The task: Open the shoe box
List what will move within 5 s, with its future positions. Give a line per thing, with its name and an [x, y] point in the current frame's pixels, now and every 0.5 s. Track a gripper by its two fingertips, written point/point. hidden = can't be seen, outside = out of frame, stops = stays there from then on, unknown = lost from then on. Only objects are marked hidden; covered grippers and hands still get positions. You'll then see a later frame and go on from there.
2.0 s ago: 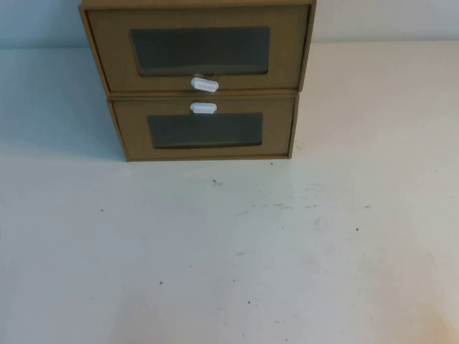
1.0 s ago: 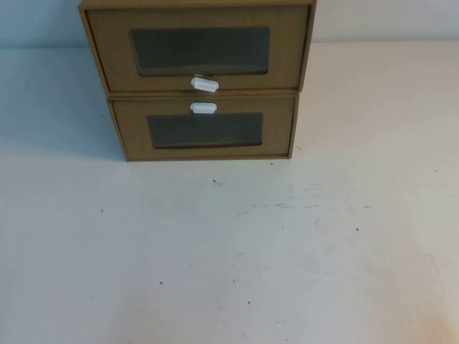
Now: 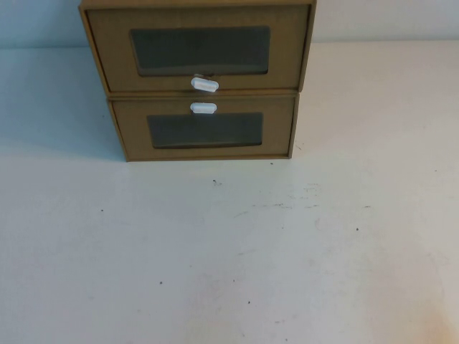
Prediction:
right gripper: outside outside outside outside outside outside outside outside outside [432, 207]/[404, 196] [301, 207]/[301, 185]

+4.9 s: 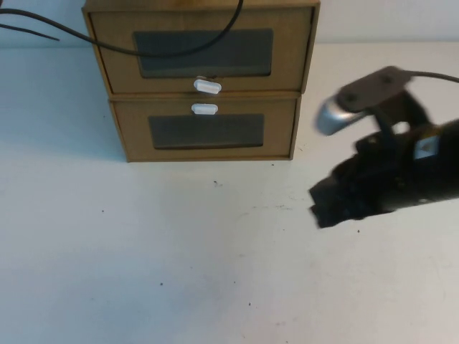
right gripper: [316, 216]/[313, 193] [242, 171]/[254, 150] [214, 128]/[222, 112] [207, 119]/[213, 104] [210, 105]/[216, 91] [213, 100]/[220, 86] [209, 99]/[216, 85] [207, 98]/[213, 85] [206, 97]/[211, 86] stops

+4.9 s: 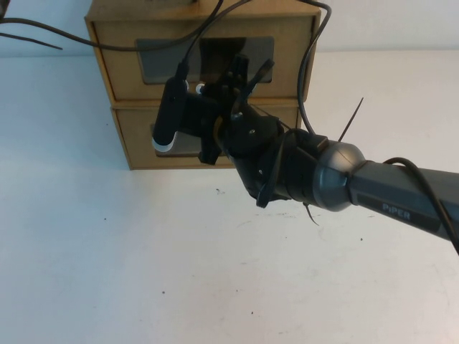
brown cardboard shoe box drawer: [206, 52] [209, 54] [216, 72] [224, 94] [229, 118] [231, 130] [230, 133] stops
left gripper: [164, 0]/[194, 1] [152, 0]/[196, 1] outside outside outside outside outside outside [42, 0]/[26, 9] outside outside
right gripper: [206, 96]/[209, 87] [206, 100]/[209, 91] [216, 126]/[219, 117] [224, 164]/[227, 154] [229, 208]/[233, 198] [235, 230]/[240, 216] [243, 245]/[253, 224] [316, 184]/[324, 152] outside outside outside

